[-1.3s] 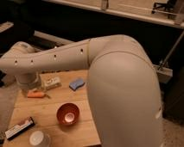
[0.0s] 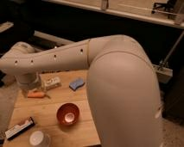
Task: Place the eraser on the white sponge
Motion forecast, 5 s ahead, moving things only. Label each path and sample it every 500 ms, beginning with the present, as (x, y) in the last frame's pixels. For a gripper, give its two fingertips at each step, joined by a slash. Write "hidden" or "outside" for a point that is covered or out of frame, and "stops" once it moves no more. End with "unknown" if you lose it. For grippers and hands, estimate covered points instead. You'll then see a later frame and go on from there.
robot's right gripper: (24, 97)/(45, 91) (23, 100)/(43, 91) (17, 108)/(33, 93) (11, 114)/(22, 96) (8, 120)/(19, 102) (8, 121)/(19, 102) (6, 125)/(11, 105) (7, 136)/(8, 117) (8, 139)/(5, 121) (14, 141)/(10, 124) (12, 133)/(11, 129)

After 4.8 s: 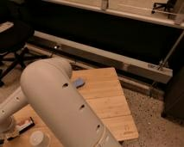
black and white board eraser: (20, 129) (19, 128) (21, 122) (21, 105) (32, 92) (48, 86) (60, 84) (66, 83) (70, 83) (73, 83) (76, 84)
robot's right gripper: (13, 136)/(11, 127) (11, 130)/(10, 129) (12, 122)/(12, 121) (14, 105)/(14, 103) (27, 90)/(27, 89) (44, 83)/(44, 82) (55, 80)/(56, 79) (61, 78)/(62, 77) (65, 79)/(66, 78) (69, 79)/(69, 78) (71, 79)/(72, 78)

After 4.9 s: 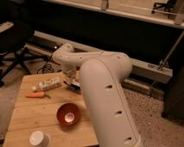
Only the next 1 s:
black and white board eraser: (75, 84) (78, 85) (79, 86)
robot's right gripper: (70, 79)/(71, 78) (72, 82)/(75, 76) (67, 84)/(77, 72)

